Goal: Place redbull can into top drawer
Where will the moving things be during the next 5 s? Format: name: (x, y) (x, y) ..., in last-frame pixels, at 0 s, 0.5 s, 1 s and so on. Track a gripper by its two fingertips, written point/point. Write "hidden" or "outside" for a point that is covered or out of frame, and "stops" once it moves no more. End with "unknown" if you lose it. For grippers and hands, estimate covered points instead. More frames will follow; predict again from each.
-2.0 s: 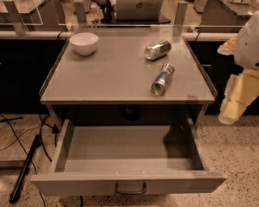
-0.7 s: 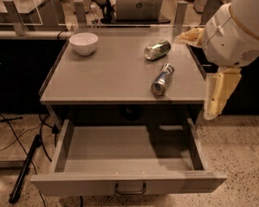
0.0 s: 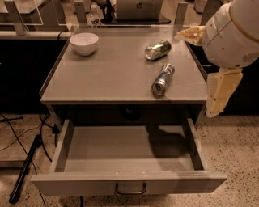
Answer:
robot gripper: (175, 37)/(210, 116) (166, 25)/(205, 103) (160, 22)/(201, 99) (154, 25)/(198, 100) (144, 30)/(189, 97) (135, 34)/(180, 90) (129, 37)/(174, 80) (130, 37)/(173, 76) (136, 39)/(177, 75) (141, 42)/(182, 76) (142, 48)/(185, 81)

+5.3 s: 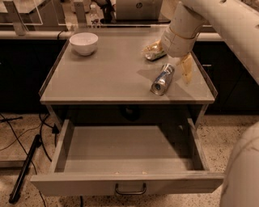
robot gripper: (142, 51)/(187, 84) (137, 56)/(184, 85) (133, 56)/(179, 85) (131, 56)/(175, 84) (135, 58)/(173, 82) (142, 61)/(181, 82) (151, 63)/(191, 84) (150, 68)/(192, 87) (146, 71)/(189, 91) (138, 68)/(183, 89) (135, 63)/(183, 89)

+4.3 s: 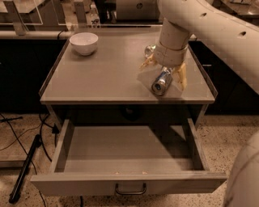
blue and silver Red Bull can: (163, 79) (163, 79) (163, 79) (163, 79) (163, 79) (162, 79) (162, 80) (157, 77) (158, 77) (160, 78) (166, 79)
robot gripper: (140, 69)/(183, 90) (136, 65)/(183, 89) (136, 63)/(185, 89) (138, 62)/(186, 90) (138, 62)/(184, 88) (139, 65)/(179, 87) (146, 72)/(170, 87) (150, 75)/(164, 84) (150, 75)/(165, 85) (152, 76)/(167, 86) (158, 77)/(173, 88)

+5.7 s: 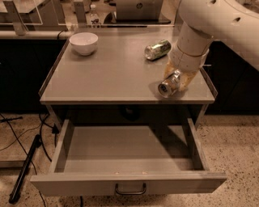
blue and silver Red Bull can: (173, 82) (178, 93) (176, 91) (180, 86) (182, 87) (185, 91) (184, 98) (185, 103) (182, 105) (176, 105) (172, 109)
robot gripper: (165, 78)/(180, 91) (168, 89)/(184, 102) (167, 88)/(183, 101) (171, 82)/(188, 96) (174, 82)/(191, 98) (176, 86)/(192, 102) (176, 91)/(190, 110) (177, 97)/(189, 115) (175, 98)/(184, 117) (172, 98)/(178, 118) (169, 101)/(171, 121)

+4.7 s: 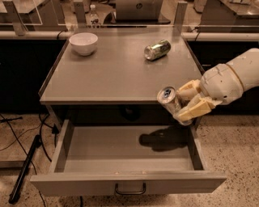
blue and silver Red Bull can: (174, 106) (170, 111) (166, 117) (160, 118) (158, 122) (154, 127) (148, 130) (140, 132) (130, 133) (128, 134) (123, 135)
robot gripper: (172, 97)/(176, 118) (168, 103)/(169, 122) (165, 108)/(163, 127) (159, 110)/(156, 127) (156, 115)/(153, 132) (152, 121)/(149, 137) (146, 123)/(144, 140) (139, 125)/(136, 141) (129, 127)/(126, 142) (127, 127)/(124, 143) (121, 129)/(119, 144)

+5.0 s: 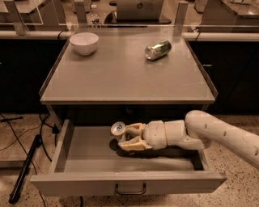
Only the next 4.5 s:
blue and silver Red Bull can: (123, 135) (118, 136) (116, 136) (115, 136) (116, 137) (116, 137) (116, 137) (117, 137) stops
robot gripper: (121, 129)/(119, 144) (117, 129)/(114, 145) (115, 129)/(112, 144) (114, 129)/(111, 144) (115, 130)/(112, 145) (116, 130)/(113, 144) (116, 130)/(112, 144) (116, 130)/(113, 144) (117, 130)/(113, 144) (122, 121)/(116, 161)

